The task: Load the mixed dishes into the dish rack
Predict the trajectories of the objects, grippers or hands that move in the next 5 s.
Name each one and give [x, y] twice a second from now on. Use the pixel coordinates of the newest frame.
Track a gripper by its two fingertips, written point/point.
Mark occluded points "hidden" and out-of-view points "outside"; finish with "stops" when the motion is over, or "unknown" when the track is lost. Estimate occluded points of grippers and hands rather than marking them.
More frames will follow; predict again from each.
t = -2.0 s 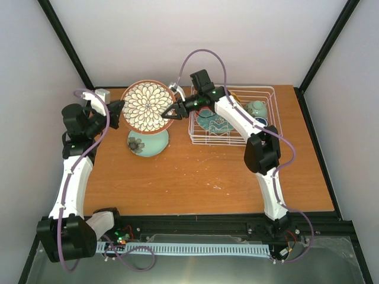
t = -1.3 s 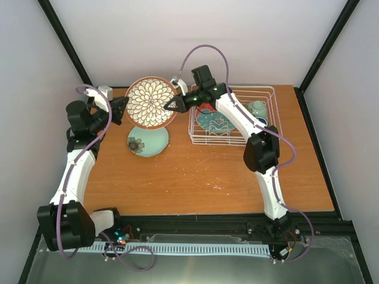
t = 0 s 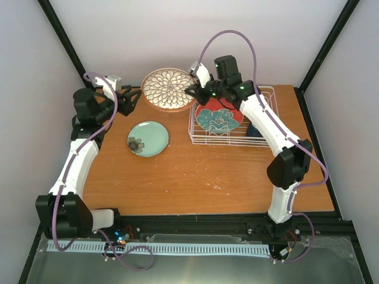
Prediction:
petal-patterned plate with brown rim: [169, 90] [199, 103] [214, 112] [214, 113] [210, 117] [213, 120] [215, 121] [217, 124] [219, 124] stops
robot's left gripper: [128, 86]/[138, 90] [103, 81]/[114, 82] [108, 93]/[119, 94] [107, 93]/[118, 94] [105, 94]/[116, 95] [105, 95]/[116, 96] [107, 102]/[119, 103] [108, 108]/[122, 108] [114, 119]/[126, 119] [120, 139]/[131, 137] [124, 143]/[133, 141]
robot's right gripper: [188, 91]/[189, 89] [230, 101]/[231, 100] [233, 115]/[234, 114] [232, 110]/[233, 108] [226, 112]/[227, 111] [232, 115]/[233, 114] [232, 118]/[233, 117] [231, 121]/[234, 117] [233, 117]/[239, 110] [247, 94]/[259, 87] [245, 96]/[257, 89]

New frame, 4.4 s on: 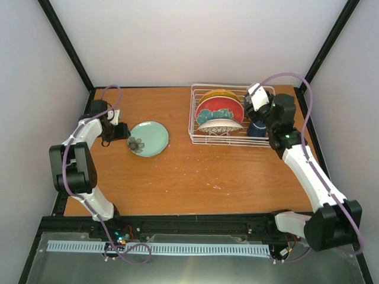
mint green plate with flower: [148, 139] [148, 139] [149, 139] [154, 139] [157, 137] [156, 129] [166, 131] [179, 136] [192, 139] [205, 133] [215, 120]
robot's left gripper: [119, 137]/[130, 135] [123, 143]/[133, 141] [128, 146]/[135, 144] [135, 143]/[137, 142] [139, 135]/[139, 135] [136, 127]/[136, 127] [131, 120]/[132, 120] [144, 129]/[144, 129] [172, 135]/[172, 136] [188, 129]/[189, 129] [196, 115]/[197, 116]
robot's right gripper: [245, 98]/[256, 90] [246, 95]/[258, 88] [245, 98]/[256, 91] [244, 99]/[256, 91] [240, 99]/[251, 92] [232, 100]/[242, 94] [205, 119]/[210, 110] [226, 109]/[236, 102] [239, 109]/[251, 106] [243, 108]/[255, 105] [242, 109]/[254, 105]

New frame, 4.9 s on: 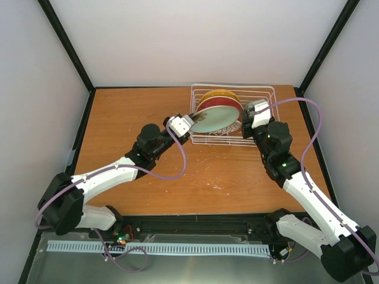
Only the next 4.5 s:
mint green plate with flower: [214, 119] [219, 123] [220, 124] [221, 126] [221, 129] [221, 130] stops
robot's left gripper: [194, 115]/[195, 115] [200, 118]/[201, 118] [204, 119]/[204, 120] [206, 120]/[206, 121] [207, 127]/[208, 128] [206, 118]/[212, 128] [199, 110]/[213, 129] [178, 110]/[198, 127] [131, 99]/[160, 106] [135, 113]/[161, 117]
robot's right gripper: [242, 109]/[254, 105] [245, 108]/[258, 104] [245, 108]/[257, 104] [246, 108]/[258, 104] [246, 108]/[258, 105] [245, 110]/[258, 106] [244, 110]/[258, 106] [244, 112]/[258, 108] [245, 128]/[260, 126] [248, 141]/[260, 141]

